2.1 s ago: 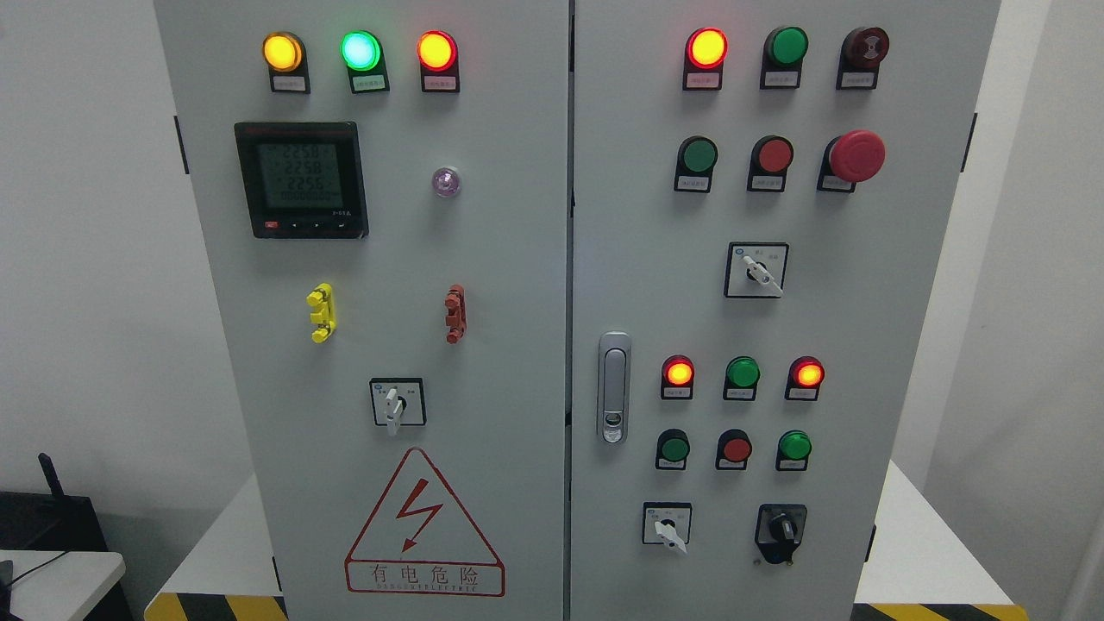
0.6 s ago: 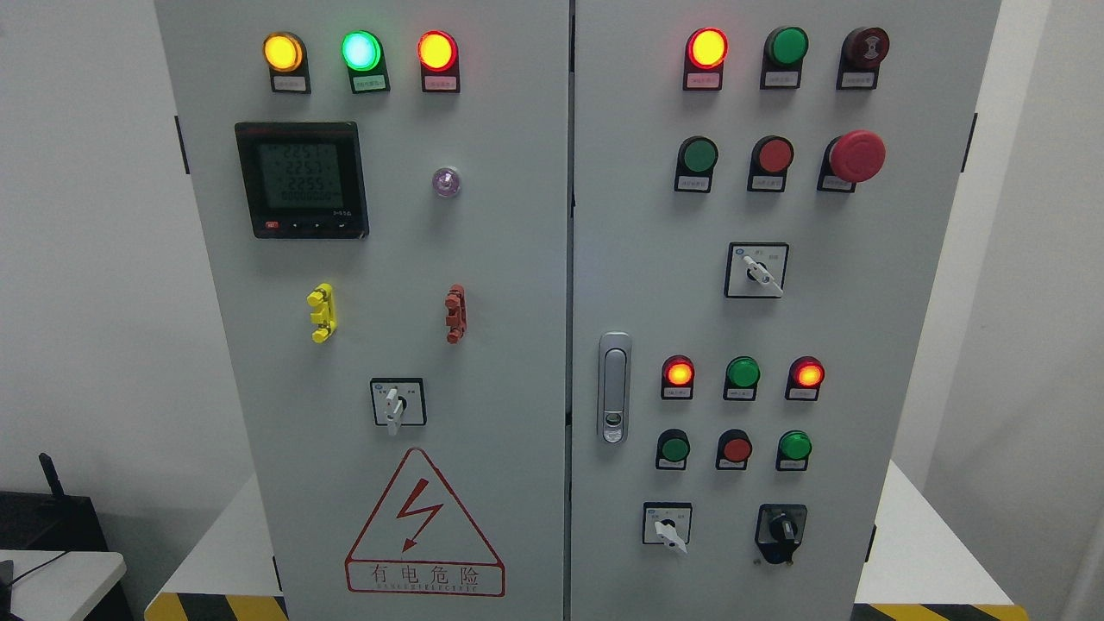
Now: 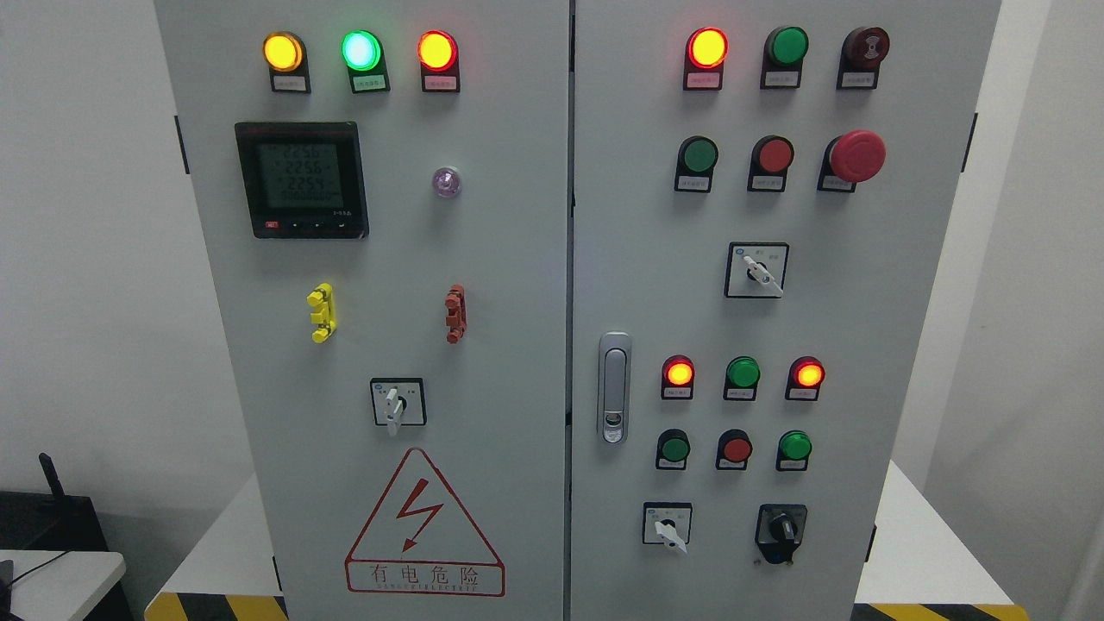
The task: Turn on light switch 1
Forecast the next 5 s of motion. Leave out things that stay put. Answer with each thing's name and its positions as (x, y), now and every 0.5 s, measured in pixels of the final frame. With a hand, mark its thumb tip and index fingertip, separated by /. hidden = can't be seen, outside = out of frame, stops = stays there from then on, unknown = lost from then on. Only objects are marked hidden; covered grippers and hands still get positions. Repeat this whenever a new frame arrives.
grey five-fingered robot hand: outside outside outside outside outside (216, 589)/(207, 573) (302, 523)/(285, 521) (355, 491)/(329, 493) (371, 468)/(344, 473) (381, 446)/(353, 452) (388, 437)/(362, 447)

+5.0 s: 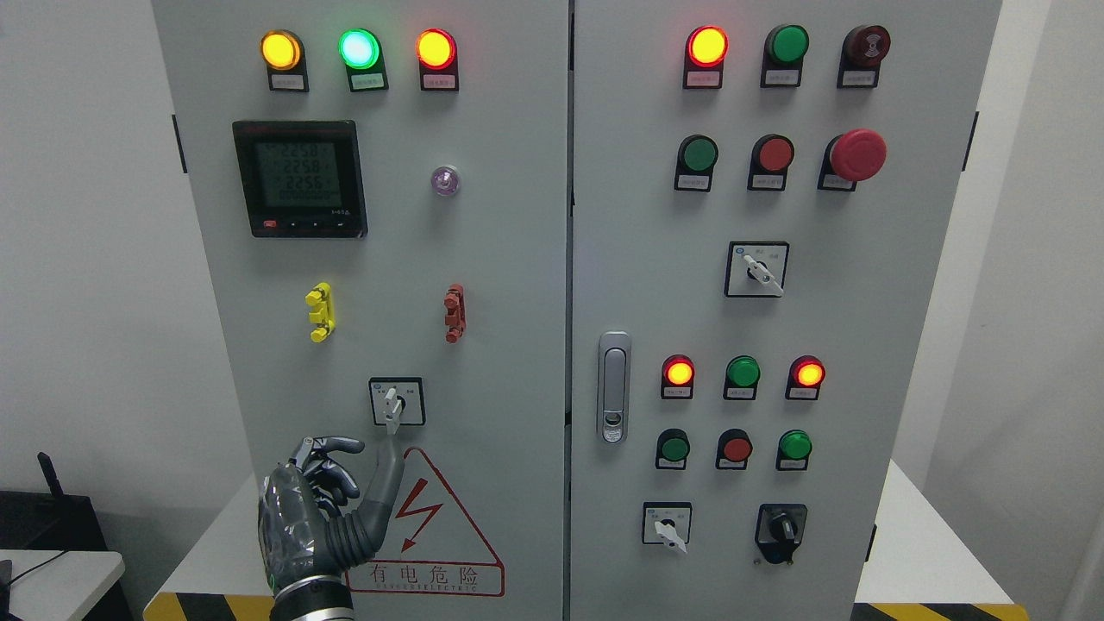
grey five-fingered robot hand: (388, 436)/(362, 447) (398, 419)/(371, 430) (403, 413)/(375, 424) (406, 408)/(380, 421) (407, 405)/(383, 421) stops

